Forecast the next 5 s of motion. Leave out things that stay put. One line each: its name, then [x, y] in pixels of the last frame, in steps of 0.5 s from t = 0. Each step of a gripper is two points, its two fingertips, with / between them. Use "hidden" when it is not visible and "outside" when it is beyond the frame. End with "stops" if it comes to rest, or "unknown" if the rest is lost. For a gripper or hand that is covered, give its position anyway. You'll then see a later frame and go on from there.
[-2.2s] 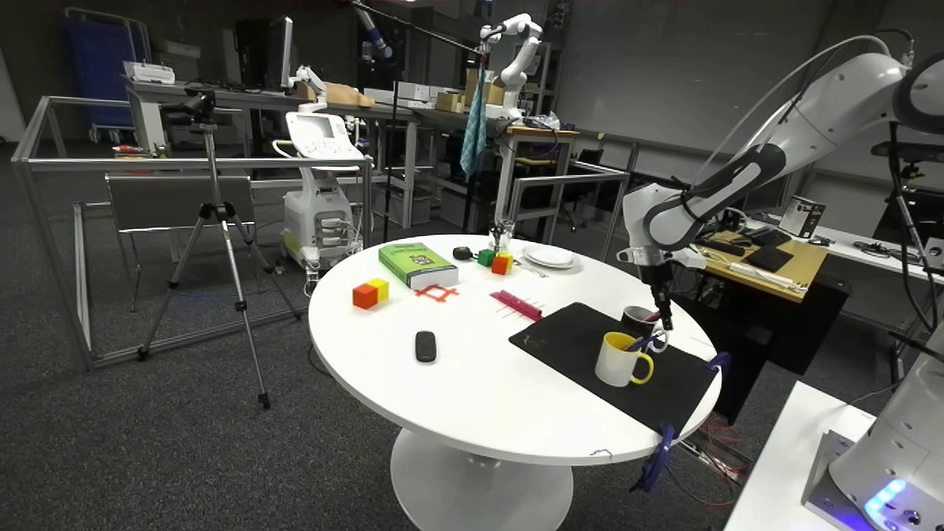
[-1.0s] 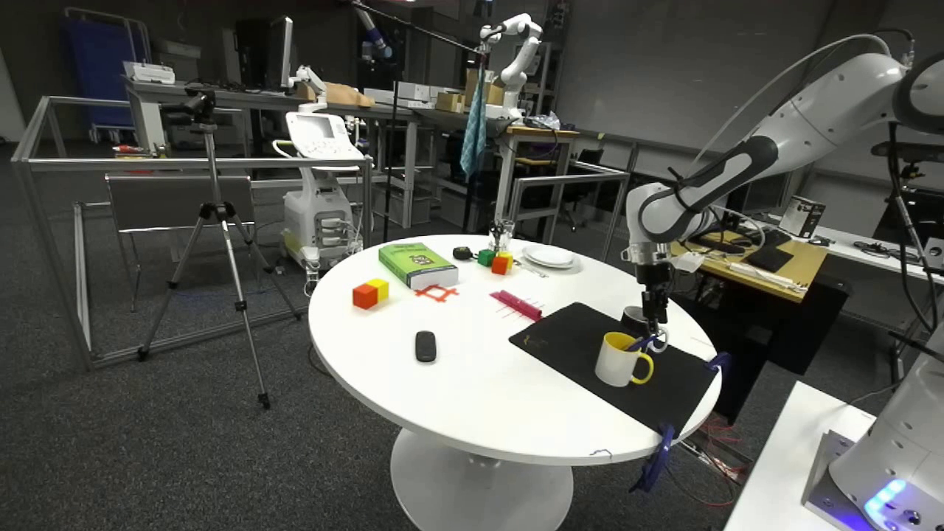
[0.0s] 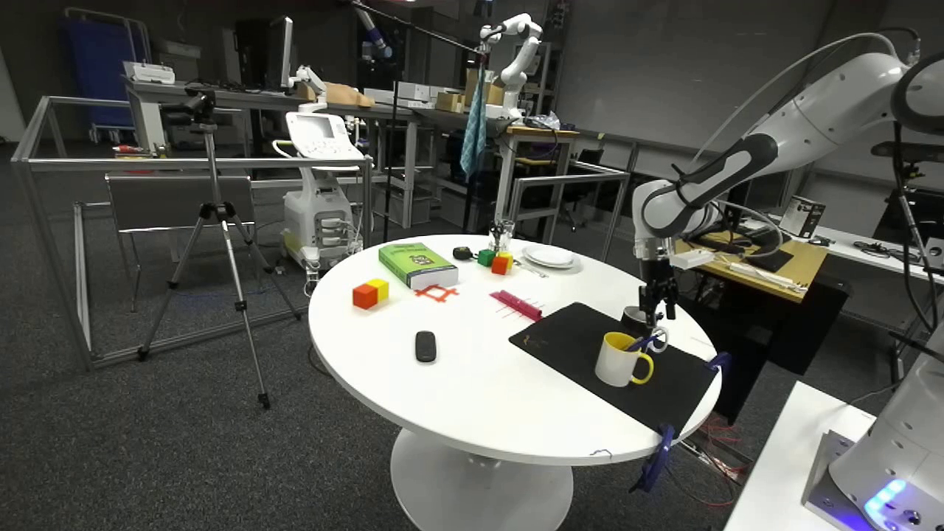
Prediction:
blue pen: [642, 329] [642, 329] [642, 329] [642, 329] [642, 329] [641, 326] [641, 320] [640, 314] [644, 304] [648, 293] [644, 294]
gripper: [670, 319]/[653, 327] [672, 318]/[654, 326] [670, 317]/[653, 325] [664, 317]/[649, 326] [662, 324]/[653, 331] [659, 329]/[658, 331] [658, 330]/[657, 330] [655, 320]/[655, 320] [666, 302]/[665, 303] [678, 283]/[678, 284] [670, 284]/[670, 284]

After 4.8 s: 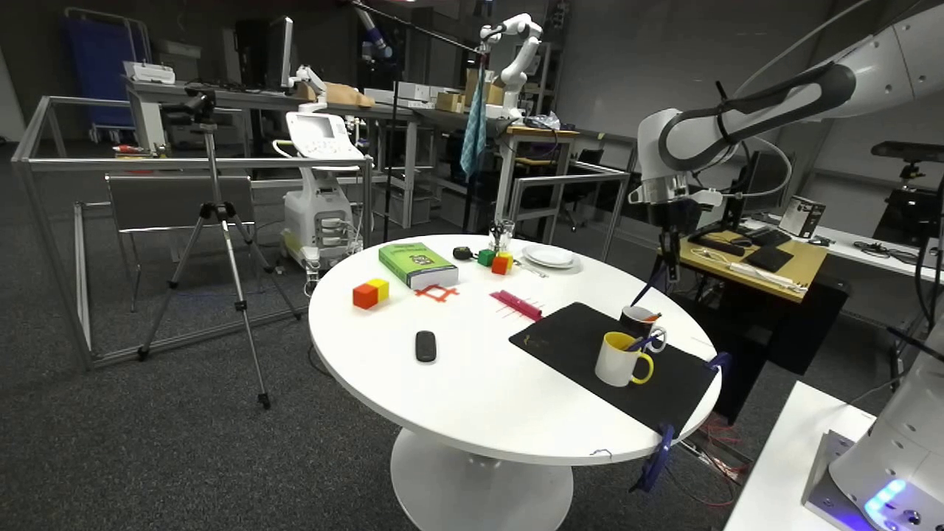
blue pen: [646, 289] [642, 300] [639, 315] [637, 331] [633, 343] stops
gripper: [674, 281]/[674, 281] [667, 292]/[667, 292] [665, 307]/[665, 307] [661, 321]/[661, 321] [655, 332]/[655, 333] [647, 338]/[647, 341] [642, 325]/[642, 333] [641, 295]/[640, 303] [655, 281]/[652, 290] [668, 286]/[660, 294] [671, 294]/[662, 301]

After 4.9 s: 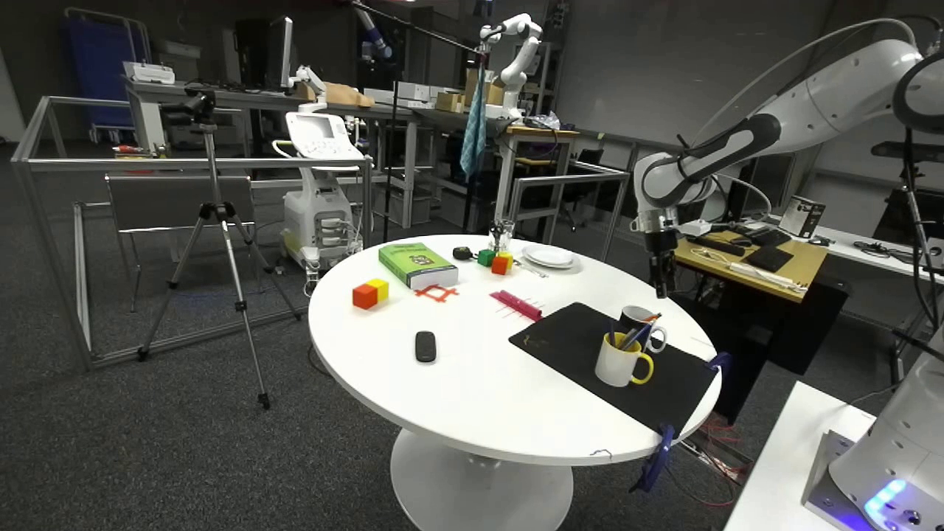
gripper: [671, 291]/[663, 298] [669, 302]/[660, 309] [667, 307]/[658, 313] [660, 309]/[653, 316] [652, 313]/[647, 321] [650, 314]/[647, 322] [652, 315]/[651, 324] [653, 314]/[654, 324] [654, 315]/[655, 325] stops

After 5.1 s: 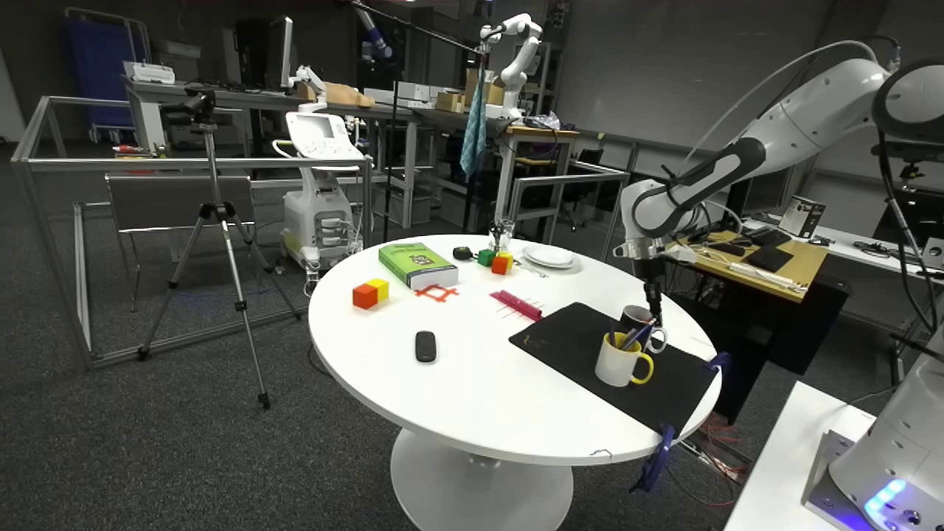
gripper: [658, 322]/[658, 327] [662, 326]/[662, 326] [669, 326]/[669, 326] [678, 314]/[674, 318] [682, 304]/[664, 309] [683, 306]/[661, 310] [679, 309]/[656, 312] [669, 308]/[647, 312] [665, 312]/[644, 316] stops

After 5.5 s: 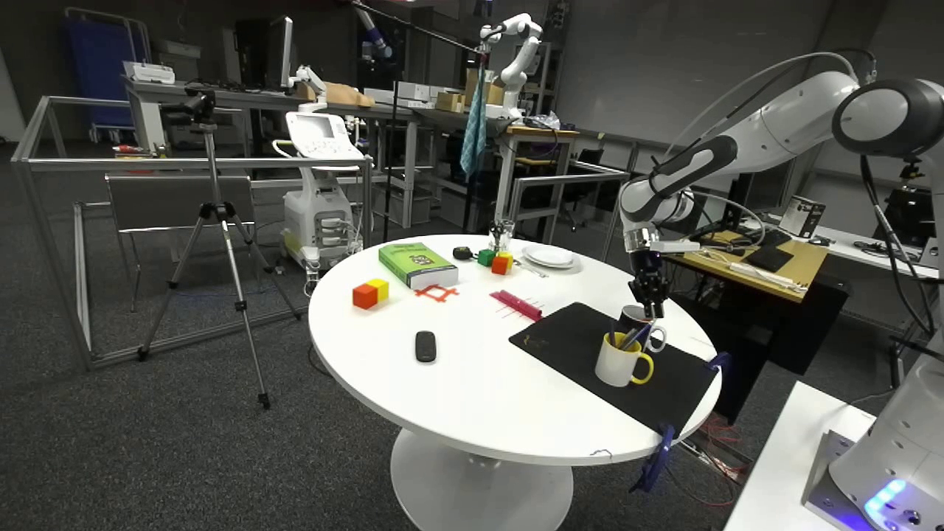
orange pen: [643, 324] [643, 324] [643, 324] [643, 324] [643, 324] [643, 324] [643, 324] [643, 324] [642, 324] [643, 314] [651, 292]
gripper: [660, 318]/[652, 320] [661, 318]/[652, 320] [665, 318]/[652, 320] [665, 318]/[651, 319] [666, 318]/[651, 320] [665, 321]/[652, 322] [662, 321]/[650, 322] [656, 322]/[651, 323] [656, 321]/[653, 322] [655, 312]/[652, 312] [670, 285]/[667, 285]

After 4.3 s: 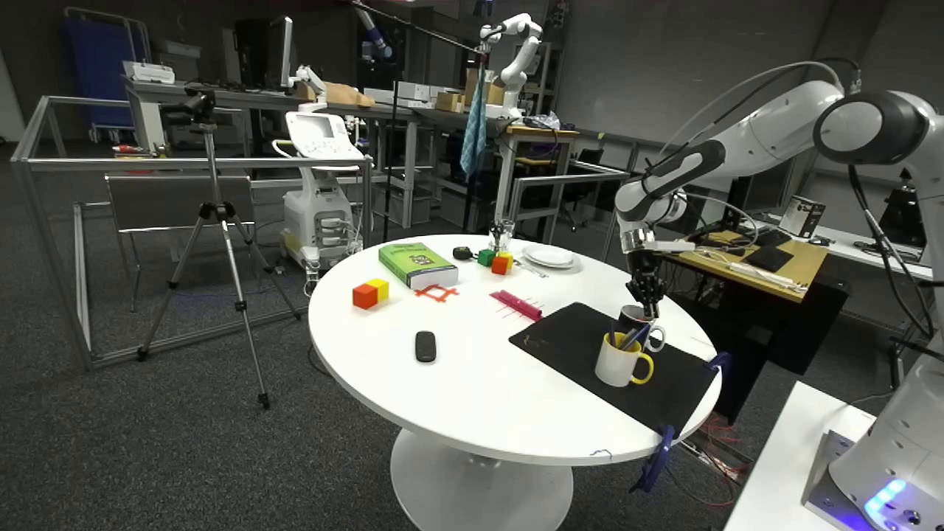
orange pen: [640, 324] [647, 302] [655, 280] [657, 270] [653, 291] [648, 312] [642, 324] [634, 329] [629, 338] [626, 347] [627, 353]
gripper: [655, 319]/[652, 319] [662, 299]/[658, 299] [683, 268]/[680, 268] [688, 255]/[686, 255] [683, 277]/[681, 276] [680, 295]/[679, 295] [667, 303]/[665, 303] [657, 310]/[655, 310] [649, 319]/[647, 319] [647, 327]/[643, 328] [649, 319]/[635, 322]

